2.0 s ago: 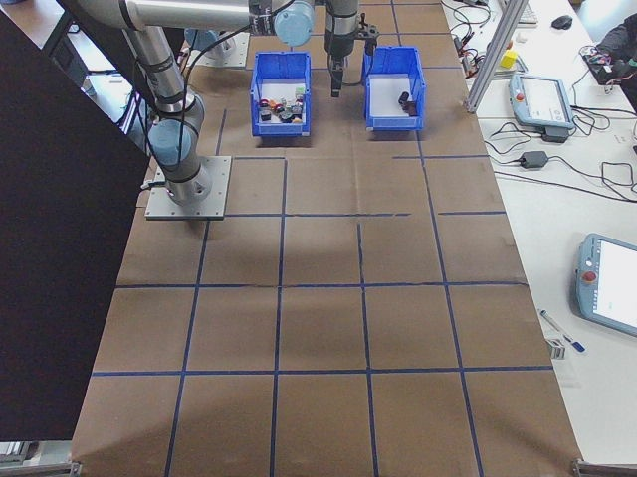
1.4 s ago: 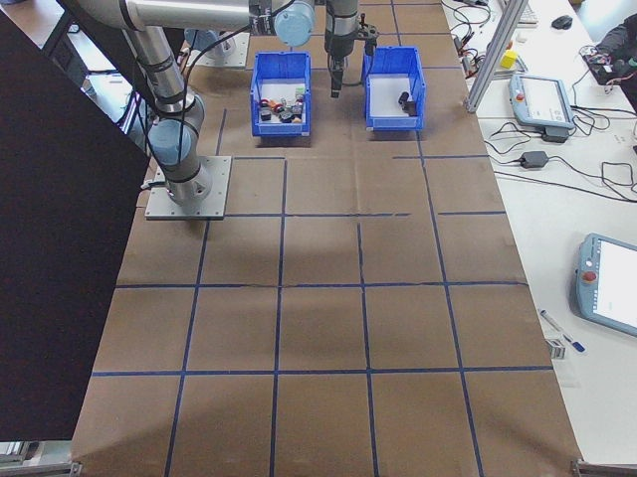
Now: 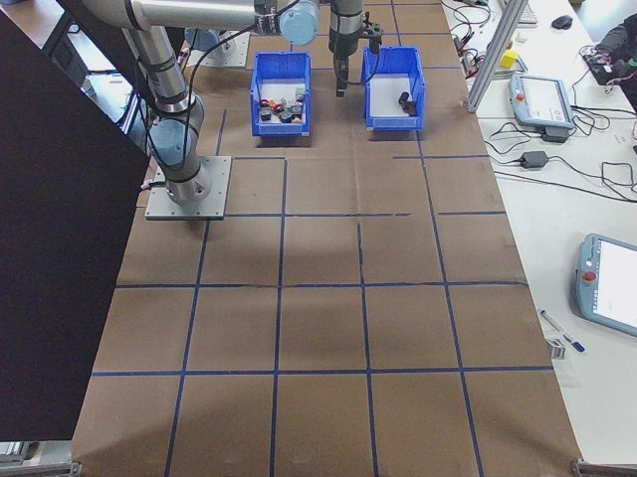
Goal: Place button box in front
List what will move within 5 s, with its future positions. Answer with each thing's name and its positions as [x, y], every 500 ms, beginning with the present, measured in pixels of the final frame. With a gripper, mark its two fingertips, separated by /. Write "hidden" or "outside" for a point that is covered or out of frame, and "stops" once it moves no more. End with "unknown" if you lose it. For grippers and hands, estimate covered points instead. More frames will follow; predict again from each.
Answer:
blue bin with coloured buttons: [281, 94] [281, 94] [281, 94] [281, 94] [281, 94] [281, 94] [281, 94] [281, 94] [284, 92] [292, 87] [299, 83]
blue bin with dark parts: [394, 88] [394, 88] [394, 88] [394, 88] [394, 88] [394, 88] [394, 88] [394, 88] [401, 92] [418, 101] [435, 110]
right gripper: [340, 96]/[340, 87] [363, 90]/[367, 82] [367, 80]/[378, 75] [358, 67]/[379, 68] [351, 56]/[380, 61] [353, 63]/[381, 66] [355, 70]/[382, 70] [359, 75]/[379, 75] [369, 80]/[381, 80] [385, 87]/[395, 87] [402, 93]/[408, 93]
left gripper: outside outside outside outside outside outside [243, 69]/[269, 70] [245, 75]/[269, 75] [250, 80]/[271, 80] [259, 75]/[273, 75] [267, 71]/[276, 71]

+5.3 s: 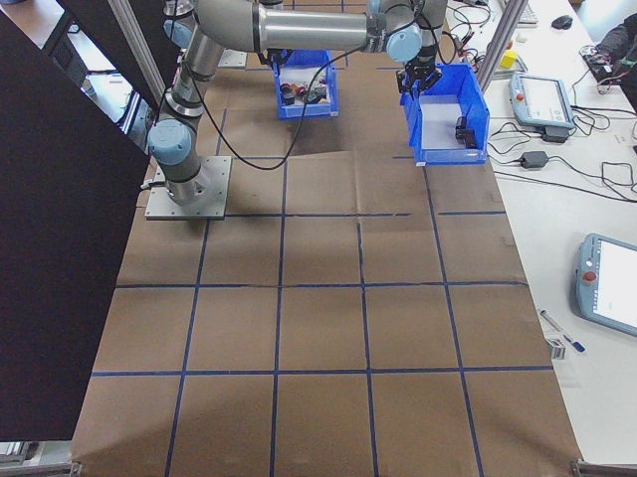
blue bin with coloured buttons: [305, 80] [340, 80] [375, 80] [396, 83] [402, 89] [401, 91] [397, 93] stops
blue bin with dark parts: [446, 115] [429, 135] [412, 154] [398, 166] [386, 169] [381, 169] [378, 168] [370, 164] [351, 155] [332, 145] [321, 135]
right gripper: [412, 97]/[417, 97] [394, 116]/[400, 116] [377, 134]/[382, 134] [362, 146]/[368, 146] [350, 150]/[356, 150] [345, 150]/[351, 150] [342, 149]/[348, 149] [335, 145]/[341, 145] [318, 136]/[323, 136] [301, 126]/[306, 126] [290, 116]/[295, 116]
left gripper: [273, 69]/[278, 69] [307, 69]/[312, 69] [341, 69]/[346, 69] [363, 72]/[368, 72] [372, 78]/[377, 78] [370, 79]/[379, 79] [367, 79]/[380, 78] [364, 79]/[381, 78] outside outside outside

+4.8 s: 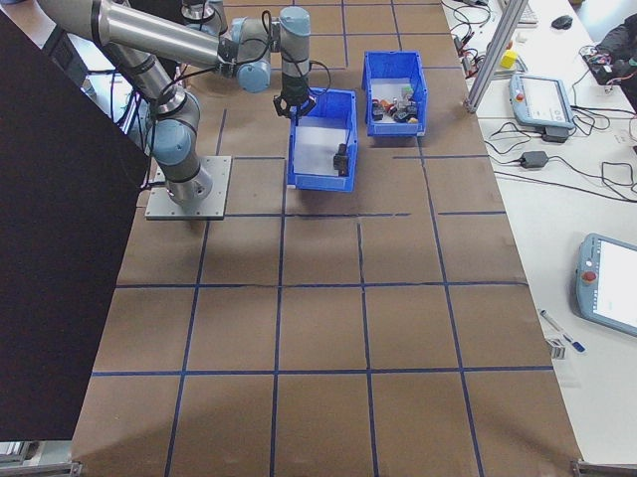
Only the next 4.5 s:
blue bin with dark parts: [322, 140] [319, 129] [315, 118] [311, 107] stops
right gripper: [292, 121]/[297, 121] [288, 110]/[293, 110] [284, 99]/[289, 99] [280, 87]/[286, 87] [274, 80]/[292, 80] [276, 76]/[301, 75] [305, 82]/[321, 78] [335, 88]/[341, 81] [359, 93]/[357, 84] [353, 96]/[353, 87]

